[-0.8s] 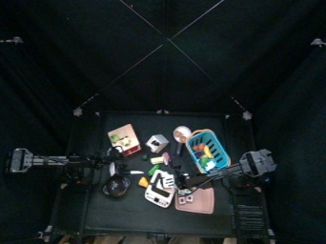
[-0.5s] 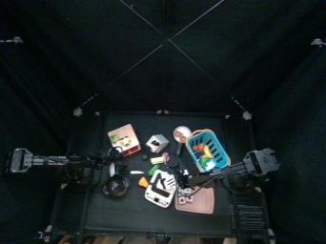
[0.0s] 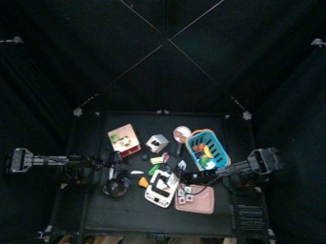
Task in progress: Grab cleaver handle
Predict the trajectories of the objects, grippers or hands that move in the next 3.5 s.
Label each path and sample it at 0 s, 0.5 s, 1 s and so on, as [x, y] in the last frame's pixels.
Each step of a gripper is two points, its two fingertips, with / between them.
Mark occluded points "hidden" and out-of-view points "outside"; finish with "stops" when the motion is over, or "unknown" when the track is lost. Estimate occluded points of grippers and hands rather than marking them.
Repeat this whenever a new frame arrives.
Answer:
robot's left gripper: [132, 164]/[131, 175] [134, 164]/[133, 174] [141, 168]/[139, 178] [149, 175]/[147, 186] [153, 179]/[150, 190] [154, 181]/[152, 191] [154, 182]/[152, 191] [154, 184]/[152, 191]
robot's right gripper: [159, 176]/[165, 167] [166, 165]/[172, 153] [175, 167]/[180, 155] [172, 170]/[175, 157] [171, 171]/[173, 159] [171, 170]/[174, 158] stops

